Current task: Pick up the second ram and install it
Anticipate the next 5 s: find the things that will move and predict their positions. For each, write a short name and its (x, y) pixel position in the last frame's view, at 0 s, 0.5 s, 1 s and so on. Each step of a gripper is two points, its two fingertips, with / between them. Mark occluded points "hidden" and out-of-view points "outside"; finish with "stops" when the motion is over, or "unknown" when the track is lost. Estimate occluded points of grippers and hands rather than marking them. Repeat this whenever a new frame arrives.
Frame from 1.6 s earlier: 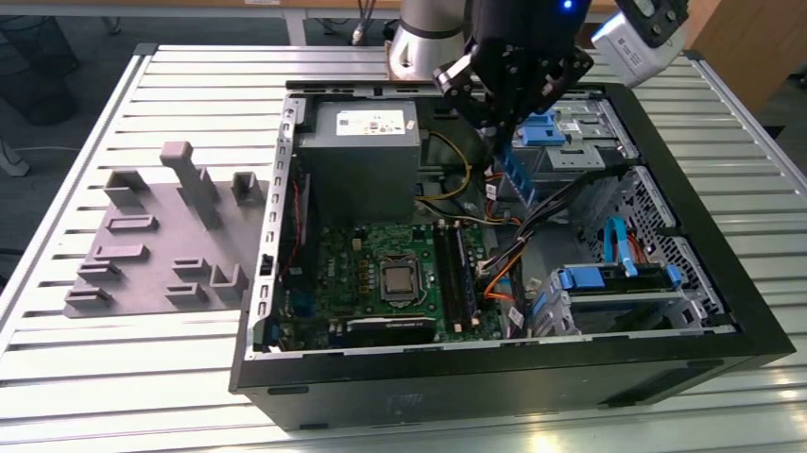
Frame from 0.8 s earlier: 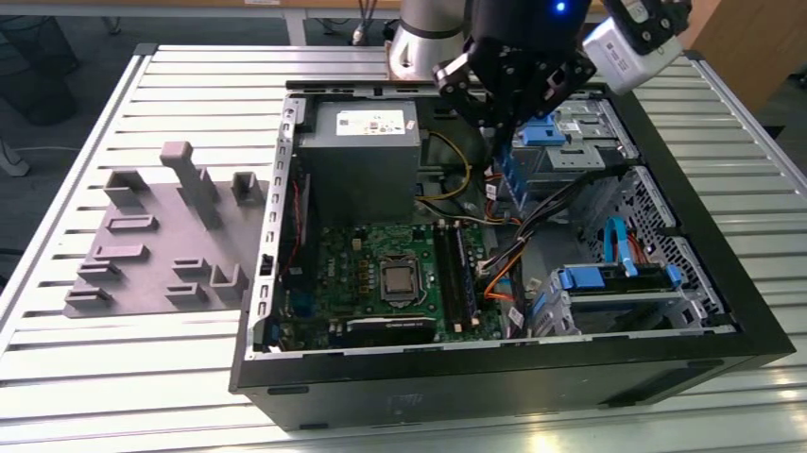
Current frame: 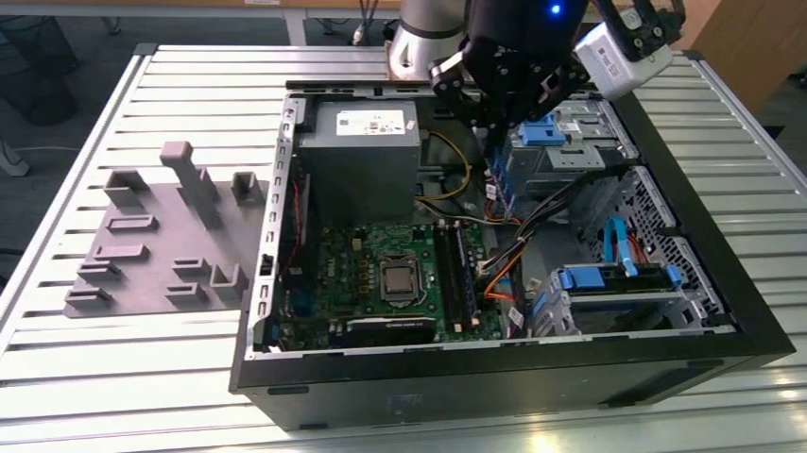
blue RAM stick: (498, 175) (495, 178) (492, 182) (489, 185) (487, 188) (487, 188) (486, 190) (485, 193) (484, 196) stops
gripper: (486, 153)/(483, 153) (483, 156)/(480, 156) (482, 159)/(478, 159) (480, 161)/(477, 162) (479, 166)/(475, 166) (479, 166)/(475, 166) (478, 168)/(474, 168) (476, 171)/(473, 171) stops

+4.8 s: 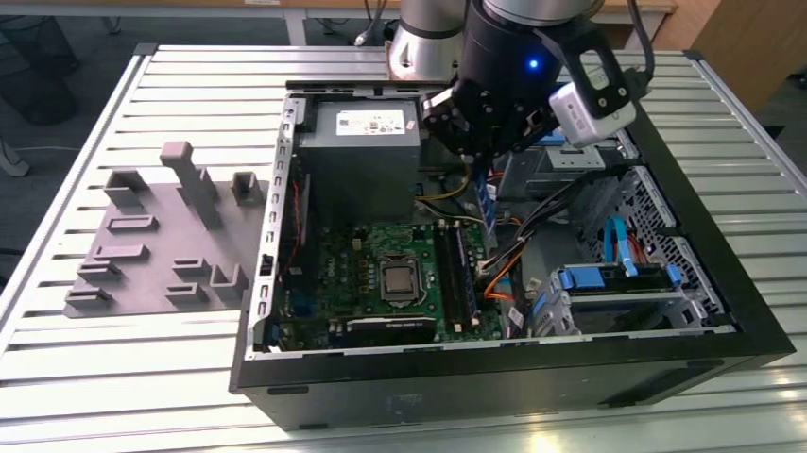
blue RAM stick: (483, 200) (482, 202) (482, 203) (481, 205) (480, 209) (478, 212) (476, 217) (474, 222) (474, 224) (472, 228) (469, 232)
gripper: (475, 176)/(471, 176) (475, 177)/(471, 177) (474, 179)/(470, 179) (473, 181)/(470, 182) (471, 184)/(467, 184) (469, 186)/(466, 186) (467, 191)/(464, 191) (466, 196)/(463, 196) (466, 200)/(463, 201) (465, 205)/(461, 205) (461, 209)/(458, 209)

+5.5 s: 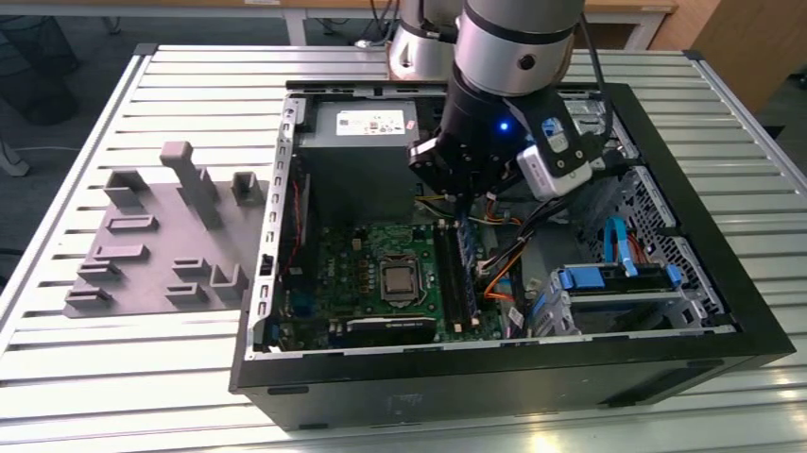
blue RAM stick: (465, 235) (464, 238) (463, 242) (462, 245) (460, 248) (460, 249) (460, 250) (458, 254) (457, 258) stops
gripper: (458, 212)/(455, 212) (457, 216)/(454, 216) (456, 220)/(453, 220) (454, 225)/(451, 225) (454, 228)/(450, 228) (454, 229)/(450, 229) (453, 230)/(450, 230) (452, 234)/(449, 234) (451, 239)/(448, 239) (451, 244)/(448, 244) (451, 247)/(448, 247)

